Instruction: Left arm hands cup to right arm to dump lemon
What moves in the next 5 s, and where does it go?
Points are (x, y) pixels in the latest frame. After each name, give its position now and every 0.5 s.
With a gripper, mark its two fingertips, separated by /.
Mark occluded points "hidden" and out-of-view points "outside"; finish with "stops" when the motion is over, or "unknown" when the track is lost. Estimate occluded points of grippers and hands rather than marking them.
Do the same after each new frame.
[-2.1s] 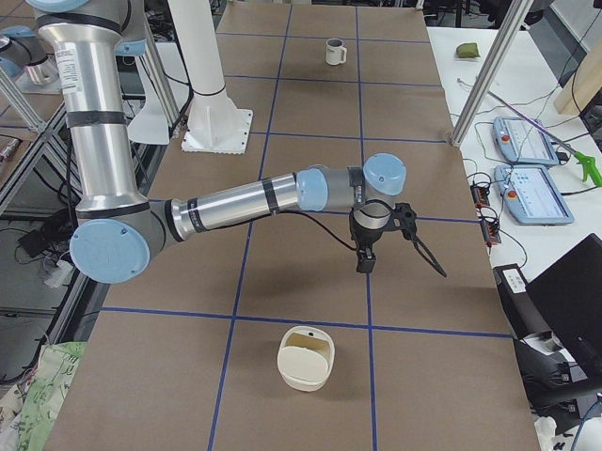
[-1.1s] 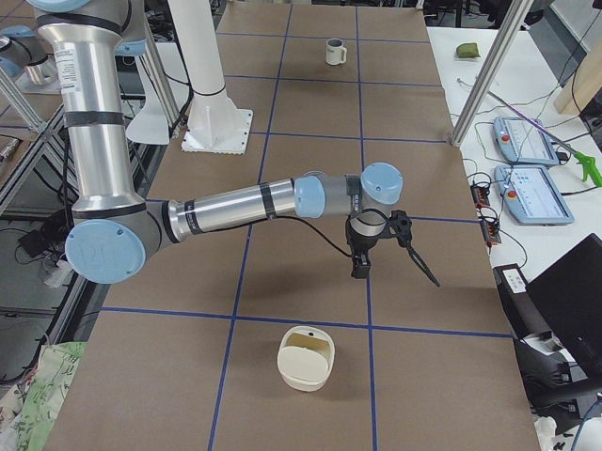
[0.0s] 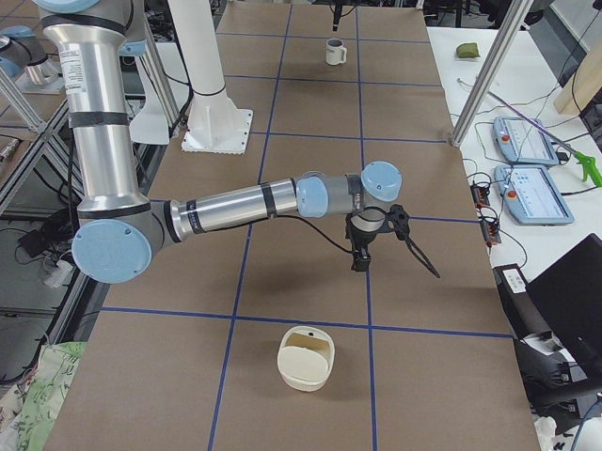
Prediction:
white mug: (335, 52) (335, 52) (335, 52) (335, 52) (336, 52) (337, 53) (350, 71) (364, 91) (377, 109) (379, 105) (378, 103)
robot's left gripper: (333, 30)/(331, 38) (331, 34)/(329, 42) (331, 37)/(329, 45) (334, 42)/(331, 49) (332, 48)/(330, 52) (340, 53)/(340, 53) (350, 68)/(350, 69) (359, 94)/(359, 94) (365, 106)/(366, 106) (367, 102)/(368, 103) (371, 97)/(371, 98)
robot's right gripper: (349, 240)/(355, 268) (349, 237)/(356, 265) (350, 239)/(356, 267) (349, 240)/(356, 267) (349, 241)/(355, 269) (349, 239)/(356, 267) (358, 225)/(367, 252) (370, 193)/(381, 216) (361, 152)/(374, 173) (351, 125)/(364, 142) (341, 111)/(352, 126)

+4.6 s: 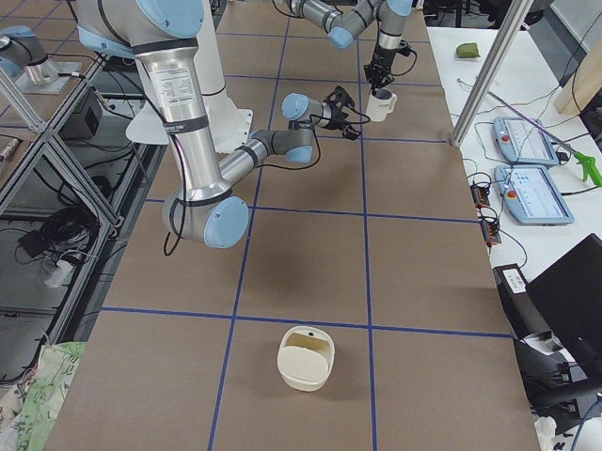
white mug: (380, 104) (377, 102) (374, 100) (370, 99) (366, 101) (359, 101) (355, 101) (353, 105) (351, 118) (350, 131) (365, 169)
robot's left gripper: (368, 101)/(369, 101) (370, 95)/(371, 96) (365, 92)/(365, 92) (358, 95)/(359, 95) (352, 97)/(353, 97) (346, 97)/(346, 98) (342, 97)/(342, 97) (339, 95)/(344, 99) (341, 71)/(358, 80) (347, 63)/(364, 71) (347, 64)/(364, 72)
robot's right gripper: (348, 119)/(360, 135) (340, 108)/(350, 122) (346, 102)/(355, 117) (350, 97)/(359, 113) (350, 99)/(359, 115) (349, 100)/(359, 116) (349, 101)/(358, 116) (348, 102)/(356, 116) (346, 103)/(355, 118) (346, 129)/(355, 148) (370, 165)/(377, 189)

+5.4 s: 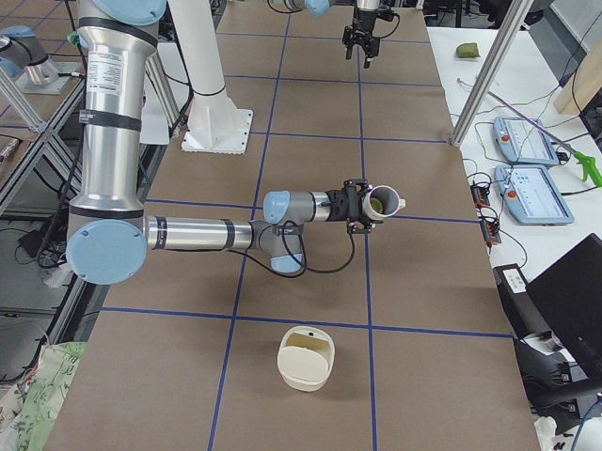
white mug: (382, 203) (354, 244) (326, 286) (311, 309) (310, 310) (309, 311) (309, 312) (312, 310) (315, 306) (330, 289) (355, 262)
yellow lemon: (375, 205) hidden hidden hidden hidden hidden hidden (306, 346) stops
robot's left gripper: (347, 65)/(363, 73) (349, 67)/(365, 75) (350, 65)/(367, 73) (354, 62)/(370, 69) (360, 57)/(375, 64) (364, 50)/(380, 56) (365, 47)/(381, 53) (366, 45)/(382, 51) (366, 45)/(382, 50) (366, 45)/(381, 51) (364, 49)/(379, 55)
robot's right gripper: (381, 191)/(383, 219) (360, 234)/(355, 263) (333, 283)/(324, 302) (324, 300)/(313, 309) (323, 309)/(313, 308) (322, 308)/(312, 299) (328, 308)/(318, 296) (327, 311)/(319, 294) (327, 310)/(318, 290) (344, 290)/(334, 272) (377, 253)/(362, 243)

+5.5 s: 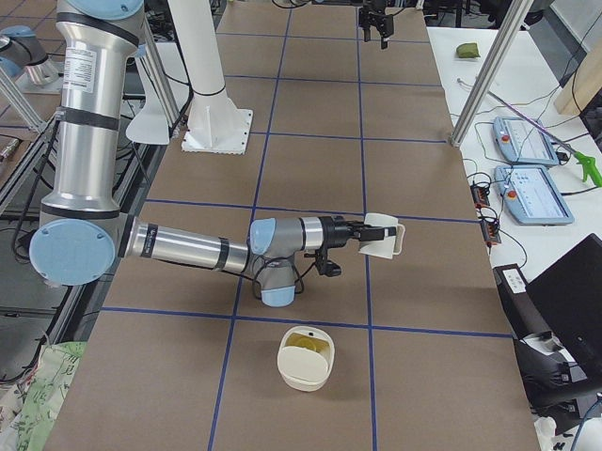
white mug: (380, 236) (383, 193) (386, 150) (386, 114) (372, 103) (365, 100) (363, 98) (363, 95) stops
robot's left gripper: (372, 48)/(387, 56) (380, 49)/(395, 58) (377, 56)/(391, 65) (373, 60)/(387, 70) (364, 67)/(376, 77) (353, 75)/(364, 86) (352, 81)/(358, 88) (351, 81)/(358, 88) (350, 84)/(355, 90) stops
robot's right gripper: (401, 204)/(386, 210) (396, 153)/(389, 173) (389, 120)/(390, 144) (378, 111)/(387, 129) (367, 106)/(377, 120) (359, 103)/(369, 116) (360, 98)/(368, 112) (359, 96)/(367, 111) stops

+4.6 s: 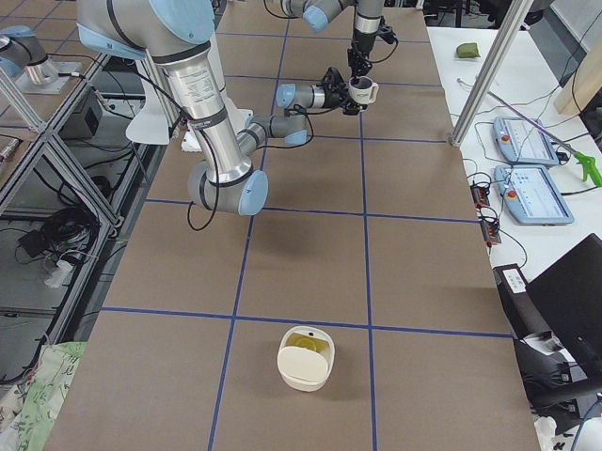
white mug: (362, 91) (362, 91) (366, 85) (377, 65) (366, 54) (343, 49) (336, 49) (331, 50) (327, 50) stops
robot's left gripper: (351, 86)/(353, 89) (352, 87)/(352, 87) (357, 80)/(357, 80) (371, 56)/(371, 57) (359, 46)/(359, 46) (337, 45)/(337, 45) (328, 42)/(328, 42) (325, 45)/(325, 45) (326, 44)/(325, 47) (342, 21)/(339, 30) (354, 8)/(354, 15)
robot's right gripper: (358, 92)/(366, 107) (357, 93)/(365, 108) (350, 100)/(359, 115) (352, 104)/(361, 120) (363, 121)/(373, 137) (382, 155)/(394, 173) (396, 172)/(408, 192) (374, 195)/(384, 216) (360, 202)/(368, 225) (362, 208)/(367, 233) (356, 234)/(354, 262)

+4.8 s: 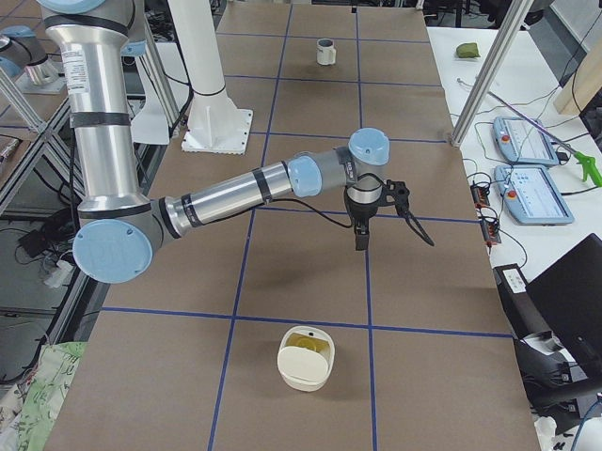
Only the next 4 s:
robot's left gripper: (350, 13)/(349, 21) (358, 3)/(358, 10) (358, 1)/(358, 8) (354, 1)/(354, 9) (346, 1)/(345, 8) stops
robot's right gripper: (357, 222)/(360, 249) (352, 249)/(347, 280) (347, 260)/(340, 290) (346, 258)/(340, 288) (345, 259)/(339, 289) (344, 259)/(338, 289) (344, 254)/(338, 284) (343, 246)/(337, 276) (343, 245)/(337, 275)

